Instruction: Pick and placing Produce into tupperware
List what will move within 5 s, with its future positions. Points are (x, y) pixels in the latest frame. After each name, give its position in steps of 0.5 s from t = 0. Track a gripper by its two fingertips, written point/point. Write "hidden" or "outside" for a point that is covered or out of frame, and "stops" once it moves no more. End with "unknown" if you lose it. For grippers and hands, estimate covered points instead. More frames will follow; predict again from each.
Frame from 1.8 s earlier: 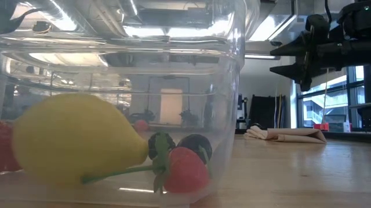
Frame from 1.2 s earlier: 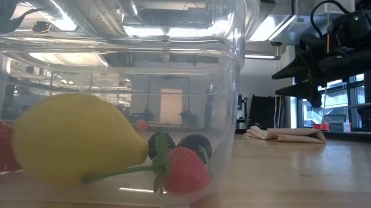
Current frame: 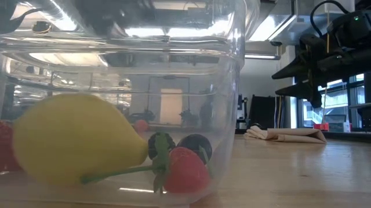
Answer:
robot's left gripper: (108, 51)/(101, 45) outside (151, 6)/(152, 1) (153, 25)/(154, 22) (148, 63)/(139, 57) (139, 87)/(127, 79) (108, 119)/(94, 113) (96, 131)/(79, 127) (88, 138)/(72, 135) (92, 139)/(82, 138) (98, 138)/(92, 137)

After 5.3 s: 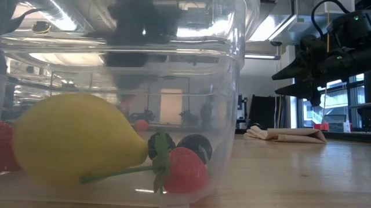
pinkish-red round fruit: (127, 104) hidden hidden hidden (160, 57) (172, 122) (152, 149) stops
robot's left gripper: (125, 113)/(121, 112) (161, 11)/(156, 7) outside outside (162, 60)/(157, 55) (171, 67)/(156, 51) (168, 76)/(147, 54) (166, 64)/(155, 52) (171, 68)/(170, 64) (159, 73)/(165, 71) (159, 74)/(164, 70)
robot's right gripper: (271, 78)/(273, 92) (270, 79)/(274, 93) (271, 81)/(275, 96) (275, 87)/(279, 103) (281, 99)/(285, 114) (281, 100)/(286, 114) (281, 100)/(286, 114) (281, 98)/(285, 113) (276, 96)/(282, 110) stops

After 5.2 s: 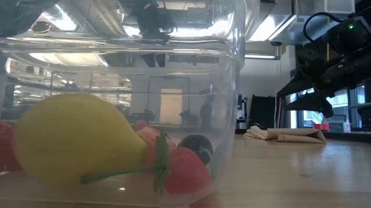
robot's left gripper: (156, 75)/(163, 72) (155, 73)/(162, 73) (153, 74)/(164, 73) (158, 72)/(169, 71) (155, 76)/(166, 77) (152, 79)/(164, 78) (149, 87)/(162, 87) (137, 98)/(151, 97) (133, 107)/(146, 106) (132, 110)/(144, 109) (134, 110)/(143, 109)

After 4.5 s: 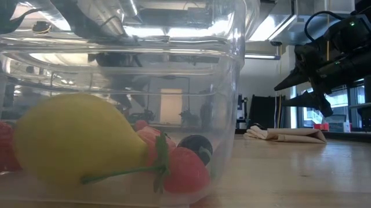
robot's left gripper: (132, 110)/(144, 109) (134, 110)/(143, 109) (133, 110)/(142, 109) (132, 110)/(142, 109) (130, 110)/(143, 109) (132, 110)/(143, 108) (133, 116)/(144, 115) (132, 120)/(143, 120) (139, 126)/(150, 126) (137, 132)/(148, 133) (136, 131)/(147, 132)

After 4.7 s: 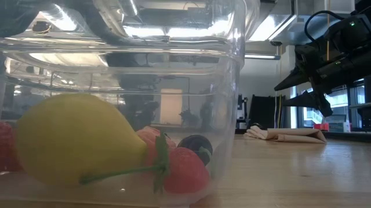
robot's left gripper: (138, 131)/(150, 131) (136, 131)/(146, 132) (139, 131)/(146, 131) (141, 128)/(148, 129) (153, 89)/(159, 87) (155, 0)/outside outside outside outside (124, 53)/(100, 31) (139, 83)/(114, 65)
robot's right gripper: (273, 90)/(279, 104) (273, 90)/(279, 104) (273, 90)/(279, 104) (273, 90)/(279, 104) (273, 90)/(279, 104) (273, 90)/(279, 104) (274, 90)/(280, 106) (275, 91)/(281, 108) (276, 93)/(283, 110) (279, 100)/(287, 116) (279, 100)/(287, 116)

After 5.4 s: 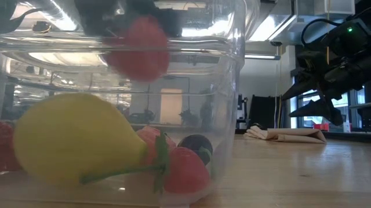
red strawberry: (139, 49) (110, 120) (109, 120) (109, 120) (104, 122) (102, 122) (105, 123) (105, 124) hidden hidden hidden
robot's left gripper: (137, 84)/(110, 61) (155, 64)/(129, 25) outside outside outside (105, 16)/(111, 12) (82, 43)/(92, 40) (86, 60)/(96, 57) (90, 73)/(100, 70) stops
robot's right gripper: (279, 100)/(287, 116) (279, 100)/(287, 116) (267, 54)/(268, 68) outside (276, 2)/(283, 7) (277, 33)/(284, 37) (285, 50)/(292, 54) (287, 56)/(294, 61) (285, 58)/(292, 64) (284, 71)/(291, 76) (284, 71)/(290, 77)

